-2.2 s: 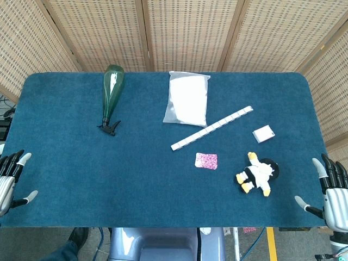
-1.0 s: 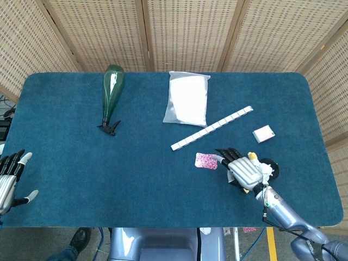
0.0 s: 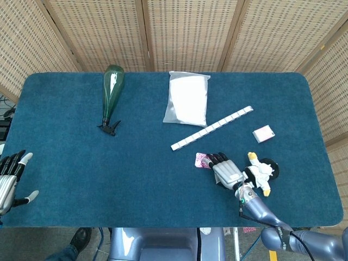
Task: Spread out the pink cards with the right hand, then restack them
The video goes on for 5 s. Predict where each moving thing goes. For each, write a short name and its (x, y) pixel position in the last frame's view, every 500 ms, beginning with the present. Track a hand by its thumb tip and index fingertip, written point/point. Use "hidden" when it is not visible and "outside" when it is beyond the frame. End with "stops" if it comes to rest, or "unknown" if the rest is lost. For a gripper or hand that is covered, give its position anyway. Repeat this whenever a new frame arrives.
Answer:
pink patterned card: (206, 161) (204, 168) (202, 177) stops
pink patterned card: hidden (206, 161) (206, 163) (206, 163) (205, 163) (202, 162) (194, 163) (183, 166) (176, 169) stops
right robot hand: (216, 178)/(203, 159) (217, 191)/(202, 172) (214, 211)/(195, 194) (214, 194)/(197, 175) (213, 190)/(197, 170) (208, 188)/(193, 168) (199, 188)/(184, 168) (188, 191)/(173, 172) (180, 194)/(164, 175) (187, 178)/(175, 155) (202, 171)/(195, 148)

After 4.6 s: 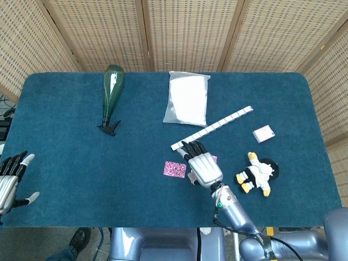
pink patterned card: (206, 161) (206, 161) (206, 161) (206, 161) (206, 161) (206, 161) (206, 161) (206, 161) (205, 161) (203, 161) (196, 160)
right robot hand: (189, 174)/(178, 150) (206, 170)/(200, 148) (206, 170)/(201, 147) (206, 170)/(203, 147) (206, 169)/(205, 150) (207, 169)/(206, 151) (207, 169)/(206, 152) (206, 169)/(206, 153) (206, 169)/(205, 153) (204, 169)/(203, 152) (198, 168)/(197, 152)

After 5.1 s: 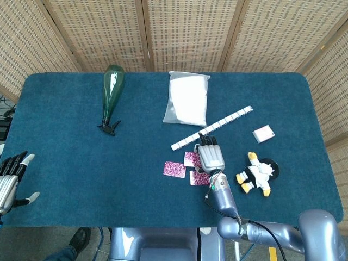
pink patterned card: (195, 160) (179, 165) (176, 166) (176, 167) stops
right robot hand: (196, 168)/(196, 152) (181, 174)/(179, 157) (177, 175)/(175, 158) (176, 176)/(175, 159) (176, 177)/(174, 160) (177, 178)/(175, 160) (181, 180)/(178, 160) (193, 185)/(188, 166) (196, 187)/(190, 168) stops

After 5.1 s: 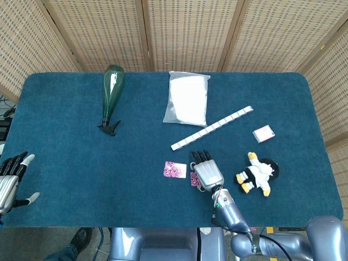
pink patterned card: (202, 178) (202, 178) (202, 178) (202, 178) (200, 178) (198, 176) (188, 174) (179, 171) (176, 170) (173, 169) (172, 167)
right robot hand: (198, 186)/(192, 169) (199, 187)/(192, 170) (199, 186)/(193, 170) (199, 186)/(193, 170) (198, 185)/(193, 170) (195, 184)/(190, 168) (186, 182)/(182, 165) (177, 179)/(173, 162) (173, 177)/(170, 160) (170, 177)/(166, 160) (169, 177)/(164, 158)

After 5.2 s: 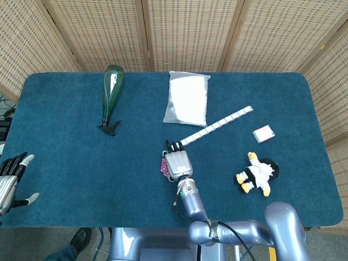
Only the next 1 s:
right robot hand: (169, 177)/(164, 156) (181, 173)/(175, 149) (234, 171)/(225, 147)

